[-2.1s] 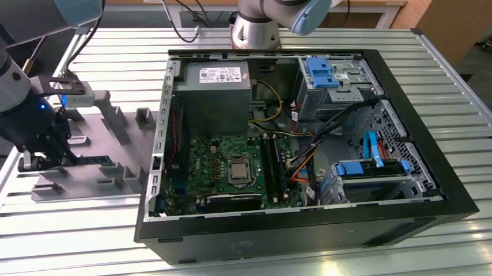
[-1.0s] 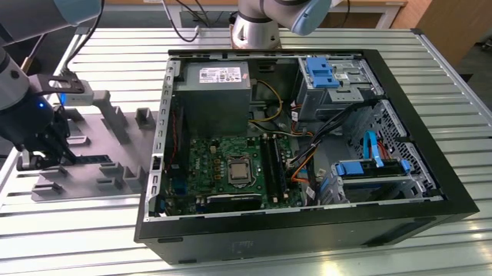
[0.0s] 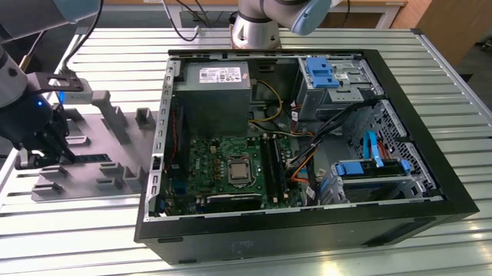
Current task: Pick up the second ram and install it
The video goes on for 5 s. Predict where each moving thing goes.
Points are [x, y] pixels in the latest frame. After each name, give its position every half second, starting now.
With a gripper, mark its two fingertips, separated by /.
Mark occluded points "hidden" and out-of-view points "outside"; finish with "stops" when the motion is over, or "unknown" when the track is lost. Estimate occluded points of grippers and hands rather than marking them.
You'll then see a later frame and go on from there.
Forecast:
RAM stick: [69, 160] [69, 160] [68, 158] [66, 156] [65, 154] [64, 153] [62, 151] [61, 149] [59, 147] [58, 145] [56, 143]
gripper: [72, 169]/[72, 171] [72, 169]/[71, 170] [71, 168]/[70, 170] [69, 166]/[69, 168] [67, 164]/[67, 166] [66, 163]/[65, 165] [64, 161]/[63, 163] [62, 160]/[62, 161] [61, 158]/[60, 160] [59, 156]/[58, 158] [57, 155]/[56, 156]

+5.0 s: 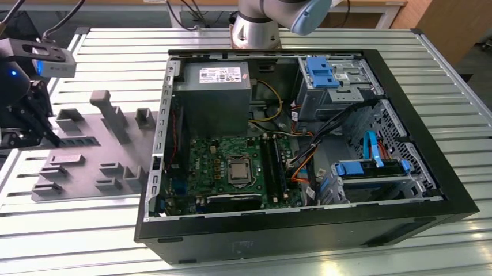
RAM stick: [56, 143] [54, 142] [53, 140] [52, 138] [50, 136] [48, 134] [46, 132] [45, 130] [43, 128] [41, 126] [40, 124]
gripper: [57, 155]/[56, 156] [55, 153]/[54, 155] [53, 151]/[53, 153] [52, 150]/[51, 151] [50, 148]/[49, 150] [48, 146]/[47, 148] [46, 145]/[46, 146] [45, 143]/[44, 145] [43, 141]/[42, 143] [41, 140]/[41, 142] [40, 138]/[39, 140]

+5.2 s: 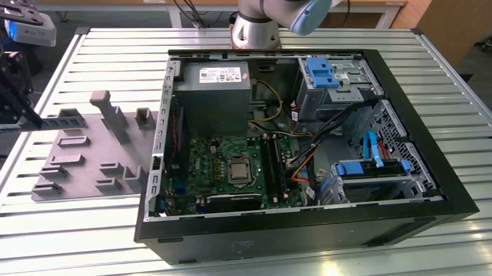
RAM stick: [39, 123] [37, 122] [36, 120] [34, 118] [31, 115] [29, 111] [25, 107] [22, 103] [18, 100] [15, 95] [11, 91]
gripper: [39, 137]/[38, 139] [37, 136]/[36, 138] [35, 134]/[35, 136] [34, 132]/[33, 134] [31, 129]/[30, 131] [27, 126]/[27, 128] [24, 122]/[23, 124] [20, 119]/[19, 121] [17, 116]/[16, 118] [14, 112]/[13, 114] [9, 108]/[8, 110]

